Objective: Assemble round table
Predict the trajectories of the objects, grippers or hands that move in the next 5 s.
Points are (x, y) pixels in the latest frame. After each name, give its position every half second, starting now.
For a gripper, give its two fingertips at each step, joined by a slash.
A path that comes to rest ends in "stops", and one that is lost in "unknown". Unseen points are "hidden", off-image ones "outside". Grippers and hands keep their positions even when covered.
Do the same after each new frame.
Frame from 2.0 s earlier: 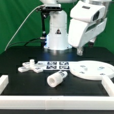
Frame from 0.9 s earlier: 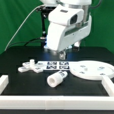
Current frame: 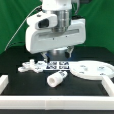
white cylindrical table leg: (57, 79) (57, 79) (57, 79) (57, 79) (57, 79) (57, 76) (48, 68) (42, 71) (38, 75) (36, 76) (36, 76)
gripper: (49, 61)/(66, 57) (46, 63)/(65, 63) (47, 67)/(65, 70) (45, 73)/(61, 76) (48, 78)/(64, 81) (51, 77)/(61, 79) (43, 68)/(53, 68) (42, 69)/(53, 68) (29, 77)/(40, 77) (30, 78)/(41, 77) (27, 78)/(44, 77)

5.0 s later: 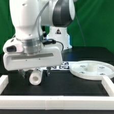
white round tabletop: (93, 70) (93, 70) (93, 70) (93, 70) (93, 70) (93, 70) (93, 70) (93, 70) (87, 67) (83, 66) (79, 71)
gripper: (27, 78)/(44, 77) (46, 62)/(63, 60) (59, 61)/(77, 60) (80, 54)/(95, 55) (81, 56)/(97, 56) (85, 65)/(100, 65) (86, 68)/(101, 67) (86, 69)/(100, 69) (85, 67)/(94, 67) (78, 64)/(87, 63) (70, 69)/(80, 67)

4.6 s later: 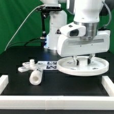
white round tabletop: (83, 66) (78, 72) (73, 78) (73, 82) (76, 85) (77, 87) stops
gripper: (78, 65)/(87, 63) (68, 71)/(77, 68) (66, 75)/(75, 73) (69, 83)/(80, 80) (70, 84)/(80, 82) (71, 87)/(82, 86) (66, 85)/(84, 82) (65, 75)/(83, 73) (46, 70)/(65, 69) (42, 70)/(61, 69) (20, 68)/(39, 70)

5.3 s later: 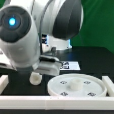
white cylindrical table leg: (36, 76) (36, 76) (36, 76) (36, 76) (40, 64) (50, 57) (70, 56) (77, 59) (81, 63) (83, 66) (80, 67)
gripper: (21, 69)/(39, 72) (25, 74)/(42, 77) (27, 75)/(44, 79) (29, 76)/(41, 79) (32, 69)/(43, 72) (44, 56)/(56, 59) (63, 53)/(75, 55) (72, 55)/(84, 55) (73, 54)/(86, 54) (78, 58)/(90, 58) (71, 59)/(83, 60)

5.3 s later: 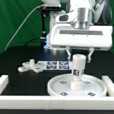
white cylindrical table leg: (79, 68) (79, 69) (78, 70) (78, 70) (78, 70) (78, 70) (77, 70) (76, 71) (77, 71) stops
gripper: (73, 60)/(86, 61) (73, 63)/(85, 64) (72, 64)/(85, 65) (64, 62)/(84, 63) (68, 63)/(87, 64) (72, 64)/(85, 65) (72, 65)/(84, 66) (76, 65)/(82, 68) (76, 65)/(79, 68) (70, 64)/(85, 67) (67, 66)/(87, 67)

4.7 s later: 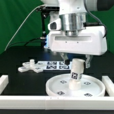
gripper: (69, 65)/(85, 67) (68, 68)/(88, 68) (72, 67)/(84, 68) (74, 68)/(83, 70) (77, 68)/(80, 70) (72, 65)/(88, 68) (69, 67)/(88, 66) (66, 68)/(85, 65) (69, 68)/(86, 66) (71, 67)/(83, 67) (71, 67)/(81, 69)

